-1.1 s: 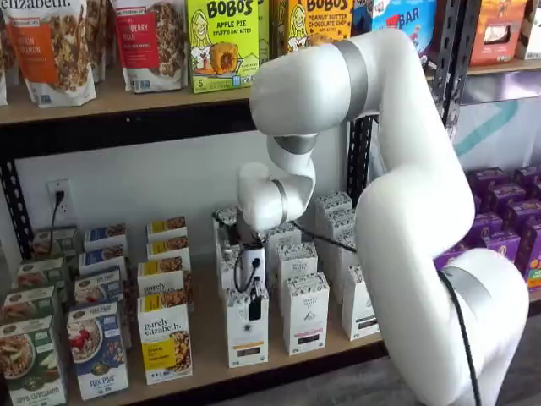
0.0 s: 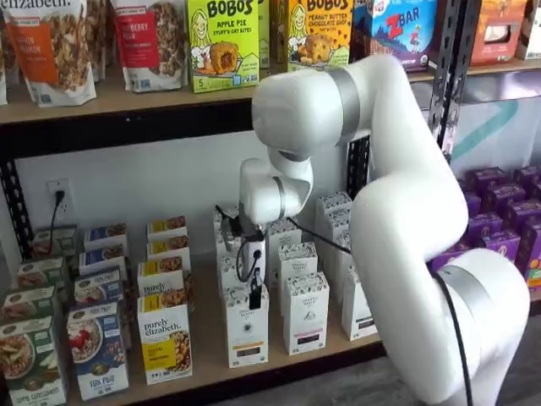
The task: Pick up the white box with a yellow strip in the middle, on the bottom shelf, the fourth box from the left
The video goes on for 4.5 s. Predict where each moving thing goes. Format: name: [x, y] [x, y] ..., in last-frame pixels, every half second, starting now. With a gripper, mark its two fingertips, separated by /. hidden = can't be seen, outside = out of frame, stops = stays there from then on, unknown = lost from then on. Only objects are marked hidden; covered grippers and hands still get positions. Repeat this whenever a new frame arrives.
white box with yellow strip: [247, 327] [247, 327] [247, 327] [247, 327] [247, 330] [248, 332] [249, 335] [254, 341] [263, 337] [268, 327]
gripper: [254, 304]/[247, 280] [256, 306]/[248, 282] [255, 311]/[248, 288] [253, 314]/[247, 295] [254, 315]/[249, 299] [253, 316]/[249, 302] [255, 319]/[251, 305] [260, 325]/[255, 311] [269, 322]/[264, 306] [276, 306]/[271, 290]

